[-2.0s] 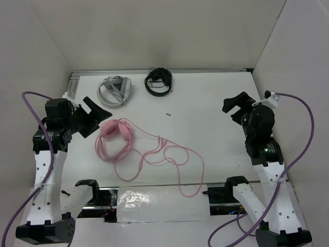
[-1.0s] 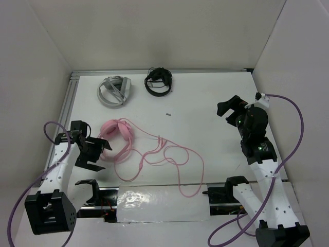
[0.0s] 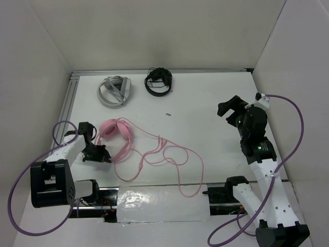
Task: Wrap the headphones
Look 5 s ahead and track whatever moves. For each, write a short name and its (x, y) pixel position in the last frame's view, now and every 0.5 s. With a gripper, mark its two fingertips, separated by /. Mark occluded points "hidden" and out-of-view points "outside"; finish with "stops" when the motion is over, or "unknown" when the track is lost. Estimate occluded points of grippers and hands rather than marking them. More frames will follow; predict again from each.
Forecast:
pink headphones: (114, 139) (130, 99) (161, 78) (163, 60) (157, 48) (152, 63) (152, 71) (151, 52) (149, 35) (148, 36) (144, 36)
robot's left gripper: (110, 161)/(110, 161) (112, 119)/(112, 119) (136, 81)/(136, 81) (137, 60)/(137, 60) (132, 51)/(132, 51) (132, 78)/(132, 78) (132, 89)/(132, 89) (129, 63)/(129, 63) (126, 47)/(126, 47) (125, 47)/(125, 47) (121, 47)/(121, 47)
robot's right gripper: (220, 104)/(235, 112) (208, 109)/(225, 115) (184, 127)/(199, 121) (175, 134)/(189, 127) (170, 129)/(170, 129) (175, 133)/(175, 133) (164, 134)/(164, 134) (179, 132)/(195, 130) (165, 129)/(180, 122) (155, 136)/(163, 130) (160, 143)/(160, 143)

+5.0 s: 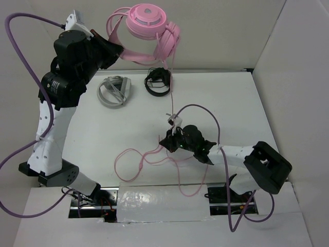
pink headphones: (144, 35) (150, 58) (133, 56) (136, 58) (148, 78) (167, 112) (172, 136) (173, 128) (186, 101) (178, 72) (177, 42)
robot's left gripper: (121, 47)/(121, 47) (128, 73)/(128, 73) (115, 74)/(115, 74) (118, 77)/(118, 77) (124, 93)/(124, 93) (145, 108)/(145, 108) (153, 120)/(153, 120) (152, 113)/(152, 113) (160, 88)/(160, 88) (152, 64)/(152, 64) (140, 28)/(140, 28)
robot's right gripper: (159, 142)/(159, 142) (171, 138)/(171, 138) (196, 131)/(196, 131) (184, 138)/(184, 138) (167, 126)/(167, 126) (186, 100)/(186, 100) (206, 79)/(206, 79) (201, 94)/(201, 94) (168, 108)/(168, 108) (155, 118)/(155, 118) (164, 142)/(164, 142)

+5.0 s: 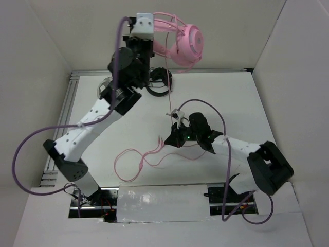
pink headphones: (177, 42) (162, 41) (183, 59) (188, 108) (180, 130) (182, 131) (182, 130) (182, 128) (184, 123) (185, 103) (166, 70)
robot's left gripper: (140, 28)/(140, 28) (139, 28)/(139, 28) (163, 43)/(163, 43) (173, 95)/(173, 95) (161, 119)/(161, 119) (163, 123)/(163, 123) (163, 122)/(163, 122) (161, 120)/(161, 120) (163, 115)/(163, 115) (165, 81)/(165, 81) (152, 60)/(152, 60)
robot's right gripper: (164, 142)/(164, 142) (171, 137)/(171, 137) (176, 126)/(176, 126) (209, 96)/(209, 96) (208, 91)/(208, 91) (195, 84)/(195, 84) (180, 87)/(180, 87) (195, 82)/(195, 82) (176, 91)/(177, 90) (156, 98)/(156, 97) (140, 118)/(140, 117)

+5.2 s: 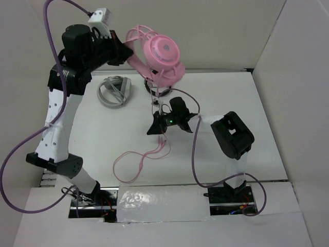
pink headphones: (156, 57) (135, 53) (114, 53) (118, 65) (132, 81) (140, 85) (153, 100) (164, 116) (171, 129) (173, 131) (178, 126)
robot's left gripper: (132, 50)/(132, 50) (111, 59)/(111, 59) (88, 66)/(88, 66) (100, 76)/(100, 76) (111, 91)/(111, 91) (117, 91)/(117, 91) (131, 99)/(131, 99) (144, 116)/(144, 116) (150, 117)/(150, 117) (159, 120)/(159, 120) (157, 115)/(157, 115)
robot's right gripper: (146, 133)/(147, 133) (161, 145)/(161, 145) (182, 134)/(182, 134) (176, 134)/(176, 134) (191, 110)/(191, 110) (191, 108)/(191, 108) (173, 101)/(173, 101) (170, 101)/(170, 101) (193, 87)/(193, 87) (191, 85)/(192, 85) (189, 89)/(190, 88)

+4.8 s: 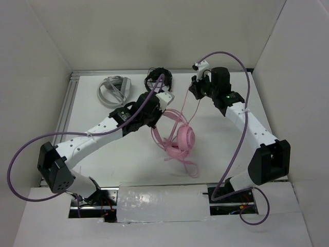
pink headphones: (175, 134) (183, 113) (181, 93) (174, 81) (168, 70) (165, 64) (167, 69) (169, 81) (167, 110) (168, 127) (169, 135)
robot's left gripper: (157, 118)/(157, 118) (164, 89)/(164, 89) (158, 68)/(158, 68) (146, 55)/(146, 55) (135, 49)/(135, 49) (133, 42)/(133, 42) (138, 47)/(138, 47) (146, 70)/(146, 70) (144, 109)/(144, 109) (147, 115)/(147, 115) (150, 129)/(150, 129)
robot's right gripper: (189, 88)/(189, 88) (171, 96)/(172, 96) (155, 109)/(156, 108) (134, 130)/(134, 129) (137, 148)/(137, 148) (160, 148)/(160, 148) (169, 145)/(169, 145) (179, 127)/(179, 127) (190, 111)/(190, 111) (185, 109)/(185, 109) (188, 102)/(188, 102)

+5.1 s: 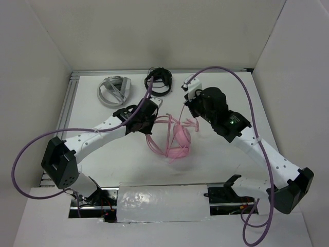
pink headphones: (170, 137) (173, 146) (173, 145) (179, 131) (175, 120) (171, 107) (168, 88) (152, 76) (139, 79) (145, 92) (156, 114)
robot's left gripper: (149, 130)/(149, 130) (154, 134)/(154, 134) (153, 129)/(153, 129) (161, 110)/(161, 110) (153, 97)/(153, 97) (153, 89)/(153, 89) (145, 76)/(145, 76) (116, 74)/(116, 74) (112, 84)/(112, 84) (120, 98)/(120, 98) (135, 114)/(135, 114)
robot's right gripper: (188, 101)/(188, 101) (179, 105)/(179, 105) (172, 115)/(173, 115) (154, 121)/(155, 120) (149, 124)/(150, 122) (144, 129)/(145, 127) (150, 141)/(150, 141) (161, 145)/(161, 145) (171, 140)/(171, 140) (179, 133)/(179, 133) (178, 124)/(178, 124)

